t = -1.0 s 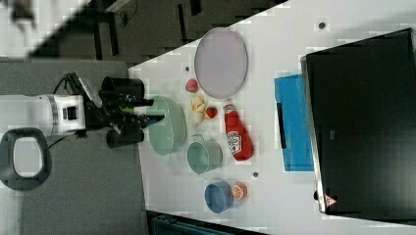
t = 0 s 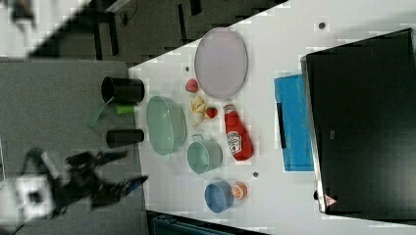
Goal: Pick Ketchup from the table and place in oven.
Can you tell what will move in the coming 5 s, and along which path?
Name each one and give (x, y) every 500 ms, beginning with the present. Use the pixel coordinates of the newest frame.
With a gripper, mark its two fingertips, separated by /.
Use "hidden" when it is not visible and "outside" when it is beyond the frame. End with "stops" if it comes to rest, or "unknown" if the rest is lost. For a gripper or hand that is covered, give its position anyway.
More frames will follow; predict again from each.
red ketchup bottle: (237, 132) (237, 132) (238, 133) (239, 135) (231, 133) (223, 131) (212, 125) (199, 115) (225, 115) (274, 121) (304, 125)
black robot gripper: (127, 154)/(148, 177) (177, 151)/(190, 160) (221, 147)/(228, 146) (244, 140)/(251, 140) (237, 142)/(244, 142) (228, 144)/(236, 144) (219, 142)/(227, 141) (208, 135)/(217, 133) (232, 135)/(242, 134) (276, 139)/(286, 139) (306, 139)/(315, 141)

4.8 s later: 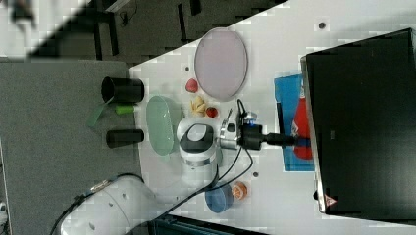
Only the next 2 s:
black robot gripper: (303, 141)/(312, 143) (311, 136)/(320, 137) (314, 131)/(323, 132) (258, 116)/(269, 127) (211, 104)/(224, 123)

